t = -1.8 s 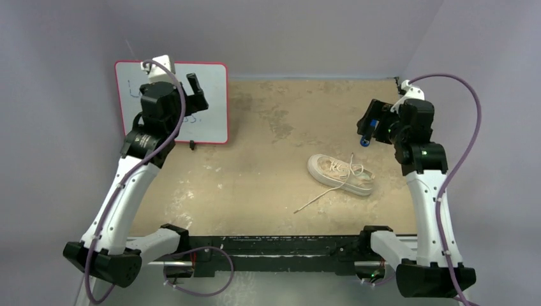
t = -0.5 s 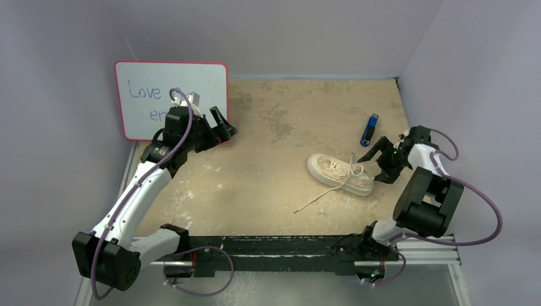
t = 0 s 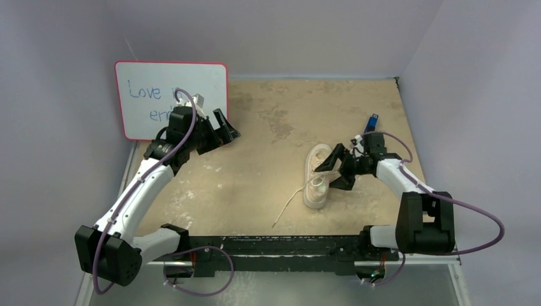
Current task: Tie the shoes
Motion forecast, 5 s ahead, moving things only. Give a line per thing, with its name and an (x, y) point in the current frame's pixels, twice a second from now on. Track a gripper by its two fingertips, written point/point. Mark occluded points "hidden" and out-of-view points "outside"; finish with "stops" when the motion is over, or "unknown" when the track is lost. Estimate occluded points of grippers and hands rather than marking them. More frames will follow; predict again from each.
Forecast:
beige lace-up shoe: (318, 176) (315, 178) (318, 177) (321, 176) (323, 177) (316, 178) (302, 179) stops
robot's left gripper: (219, 142)/(239, 134) (257, 162)/(274, 163) (280, 175)/(291, 181) (293, 179)/(302, 184) (292, 174)/(302, 180) (295, 175)/(306, 180) (282, 175)/(293, 181) (286, 181)/(292, 189) (291, 186)/(292, 188) (290, 180)/(291, 181) (288, 177)/(288, 177)
robot's right gripper: (316, 170)/(328, 184) (327, 168)/(337, 180) (327, 170)/(336, 183) (330, 170)/(331, 171) (339, 175)/(340, 175) (320, 170)/(327, 176) (309, 162)/(317, 169) (317, 169)/(328, 174) (314, 170)/(320, 175) (314, 174)/(314, 174) (349, 183)/(353, 185)

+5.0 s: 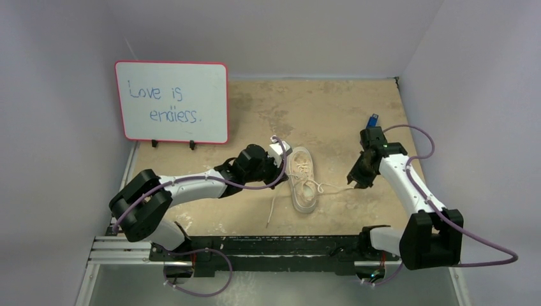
robot's left gripper: (288, 177)/(288, 177) (285, 176)/(286, 176) (289, 174)/(289, 175) (291, 175)/(291, 175) (297, 175)/(297, 176) (298, 175)/(298, 175) (304, 171)/(304, 172) (309, 170)/(309, 171) (313, 171)/(313, 172) stops
robot's right gripper: (350, 183)/(354, 186) (338, 167)/(348, 161) (324, 189)/(324, 176) (319, 188)/(319, 182) (323, 170)/(323, 170) (323, 154)/(323, 154) (317, 159)/(317, 159) stops

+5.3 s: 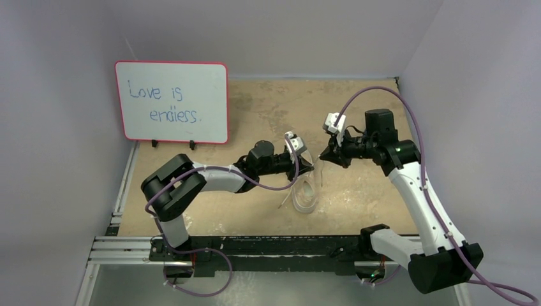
robot's left gripper: (314, 167)/(314, 168) (311, 168)/(311, 169) (304, 169)/(305, 170) (304, 171)/(304, 172) (303, 173)/(303, 173) (304, 172)/(304, 173) (306, 169)/(306, 170) (293, 146)/(301, 159) (304, 154)/(308, 164) (305, 161)/(307, 165) (305, 162)/(306, 162)
robot's right gripper: (320, 156)/(320, 156) (319, 145)/(319, 145) (283, 147)/(283, 146) (293, 148)/(305, 145) (310, 171)/(317, 166) (307, 174)/(312, 169) (304, 168)/(304, 168) (304, 168)/(304, 168) (304, 169)/(304, 169) (304, 169)/(304, 169) (306, 165)/(311, 162)

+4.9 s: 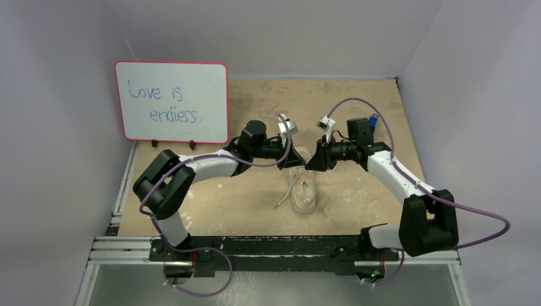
robot's right gripper: (305, 167)/(307, 165) (296, 189)/(302, 188) (294, 171)/(298, 171) (298, 178)/(298, 178) (317, 181)/(317, 181) (326, 152)/(327, 152) (323, 137)/(336, 134) (321, 169)/(332, 170) (315, 170)/(324, 169) (319, 167)/(319, 167) (304, 161)/(304, 161)

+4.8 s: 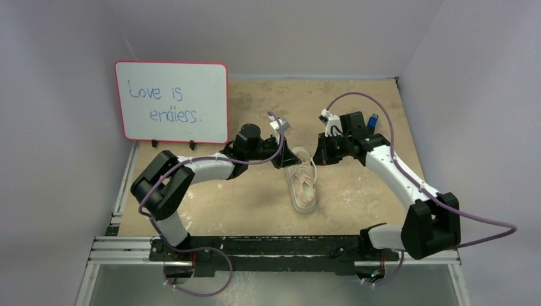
robot's left gripper: (301, 161)/(301, 161) (300, 162)/(301, 162) (303, 164)/(303, 165) (302, 163)/(303, 165) (302, 165)/(304, 169) (290, 169)/(295, 176) (296, 172)/(296, 172) (303, 165)/(304, 167) stops
robot's right gripper: (311, 163)/(311, 163) (298, 156)/(298, 156) (301, 146)/(301, 146) (304, 147)/(304, 147) (302, 148)/(302, 148) (302, 148)/(302, 148) (300, 149)/(300, 149) (299, 143)/(299, 143) (298, 142)/(298, 142) (312, 148)/(312, 148) (313, 165)/(316, 165)

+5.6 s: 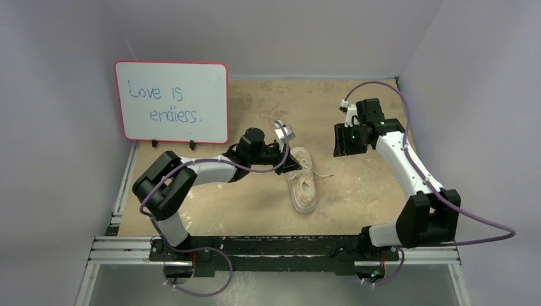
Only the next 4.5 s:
robot's left gripper: (302, 166)/(302, 167) (302, 164)/(303, 165) (303, 164)/(303, 164) (303, 164)/(303, 165) (303, 164)/(303, 165) (303, 163)/(304, 164) (300, 166)/(300, 167) (284, 156)/(291, 166) (294, 166)/(299, 172) (302, 169)/(306, 175)
robot's right gripper: (334, 155)/(345, 153) (311, 163)/(317, 160) (308, 165)/(313, 163) (308, 167)/(314, 165) (305, 167)/(310, 166) (303, 169)/(305, 168) stops

